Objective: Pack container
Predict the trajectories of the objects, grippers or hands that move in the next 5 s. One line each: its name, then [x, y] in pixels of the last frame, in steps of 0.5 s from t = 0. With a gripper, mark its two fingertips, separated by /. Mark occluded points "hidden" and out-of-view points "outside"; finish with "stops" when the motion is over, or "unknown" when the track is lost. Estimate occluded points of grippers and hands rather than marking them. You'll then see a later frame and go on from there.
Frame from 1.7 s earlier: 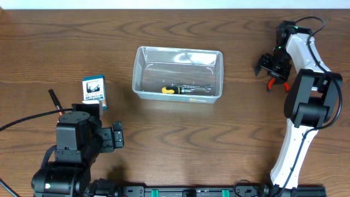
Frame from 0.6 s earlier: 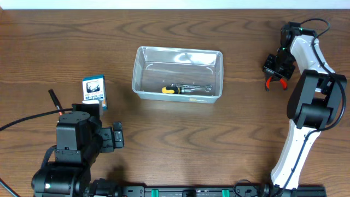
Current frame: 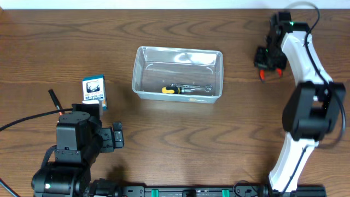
red-handled pliers: [271, 70] [213, 70] [177, 71] [183, 77] stops
robot's left gripper: [87, 124]/[119, 123] [87, 124]/[119, 123] [87, 125]/[119, 124] [87, 125]/[119, 124] [87, 125]/[119, 124] [65, 97]/[99, 91] [62, 85]/[91, 81] [72, 86]/[98, 84] [82, 91]/[106, 89] stops
robot's right gripper: [261, 67]/[262, 68] [194, 59]/[195, 57] [177, 81]/[177, 79] [183, 83]/[185, 77] [183, 88]/[189, 74] [231, 25]/[261, 10] [278, 34]/[312, 31] stops

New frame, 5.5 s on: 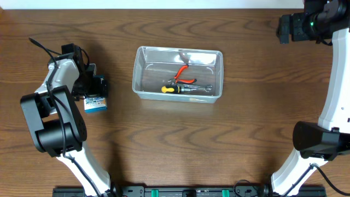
blue and white box: [95, 94] [95, 94] [94, 94] [92, 94] [92, 94] [92, 94] [92, 95] [86, 87] [145, 54] [177, 54] [176, 76]
robot's left gripper: [83, 96]/[106, 95] [84, 96]/[107, 94] [85, 95]/[105, 94] [87, 95]/[103, 94] [88, 95]/[103, 94] [88, 95]/[103, 94] [88, 95]/[102, 94] [82, 92]/[98, 91] [129, 45]/[142, 58] [171, 54]/[176, 69] [171, 66]/[175, 79]
robot's right gripper: [277, 33]/[311, 29] [277, 36]/[310, 33] [277, 36]/[310, 33] [277, 37]/[310, 34] stops

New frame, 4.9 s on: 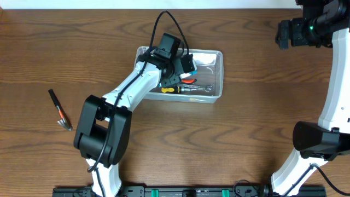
robot's left gripper: [171, 64]/[175, 78] [170, 63]/[176, 83] [133, 41]/[154, 62] [39, 108]/[67, 90] [47, 124]/[68, 104] [51, 119]/[74, 104] [58, 122]/[79, 108] [62, 125]/[83, 111] [66, 122]/[80, 113] [67, 122]/[79, 114] [68, 121]/[77, 115]

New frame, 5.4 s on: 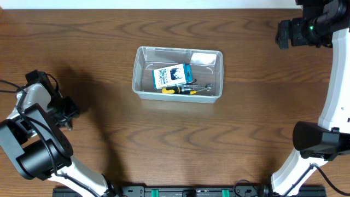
blue and white box: [172, 76] [172, 76] [172, 76] [172, 76] [172, 76] [172, 76] [172, 76] [172, 77] [171, 79] [170, 81] [169, 84]
small black-handled hammer: [60, 110] [61, 110] [61, 110] [64, 109] [87, 86] [128, 59] [161, 73] [179, 80] [176, 78] [175, 79] [174, 81]
robot's left gripper: [69, 121]/[76, 116] [70, 120]/[73, 118] [69, 119]/[70, 119] [69, 119]/[70, 119] [85, 96]/[85, 96] [140, 55]/[140, 56] [166, 73]/[167, 74] [165, 79]/[167, 86] [164, 83]/[166, 91] [163, 77]/[166, 97] [147, 42]/[164, 63]

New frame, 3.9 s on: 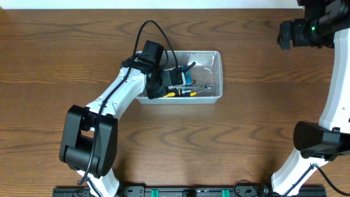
robot's left gripper: [165, 82]/[166, 90] [163, 83]/[165, 94] [154, 51]/[167, 74] [91, 37]/[123, 45] [42, 53]/[77, 45] [77, 69]/[110, 70] [90, 106]/[122, 111] [92, 111]/[124, 117] stops
robot's right gripper: [278, 40]/[311, 37] [278, 40]/[311, 37] [278, 39]/[311, 37] [278, 38]/[312, 35] [273, 18]/[307, 13] [283, 30]/[323, 24] [259, 97]/[293, 93] [258, 126]/[290, 124] [258, 126]/[290, 125] [270, 120]/[306, 120] [258, 107]/[291, 105]

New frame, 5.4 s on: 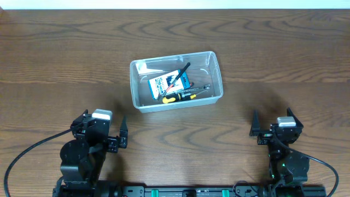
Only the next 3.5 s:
robot's left gripper: [92, 111]/[124, 117] [92, 111]/[124, 117] [92, 112]/[123, 117] [95, 110]/[125, 112] [95, 109]/[124, 109] [102, 110]/[130, 113] stops

